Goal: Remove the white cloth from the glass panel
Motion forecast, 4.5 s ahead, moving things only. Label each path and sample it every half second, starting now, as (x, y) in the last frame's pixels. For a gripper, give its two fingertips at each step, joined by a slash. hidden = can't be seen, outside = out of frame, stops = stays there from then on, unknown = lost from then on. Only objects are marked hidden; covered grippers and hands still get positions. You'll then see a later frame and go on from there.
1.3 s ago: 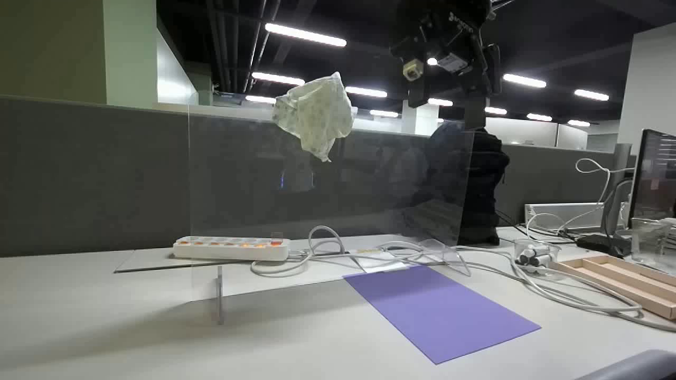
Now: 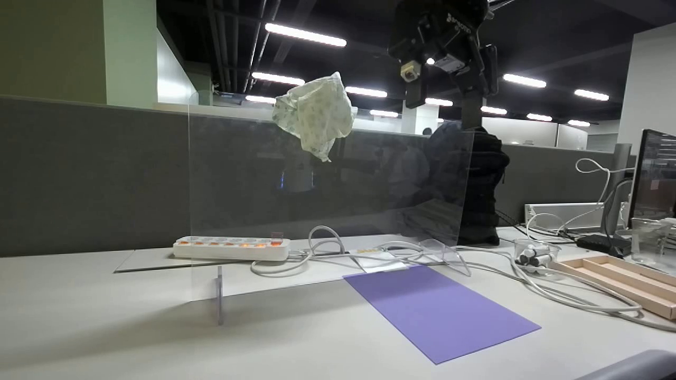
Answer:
white patterned cloth: (316, 113) (316, 113) (316, 113) (316, 113) (316, 113) (316, 113) (313, 116) (309, 134) (328, 173) (367, 224)
black robot gripper: (414, 107)/(471, 129) (378, 82)/(428, 96) (345, 62)/(388, 69) (337, 71)/(376, 77) (328, 81)/(364, 85) (322, 89)/(349, 91) (315, 91)/(326, 91) (313, 103)/(321, 101) (335, 133)/(343, 130) (372, 170)/(377, 167)

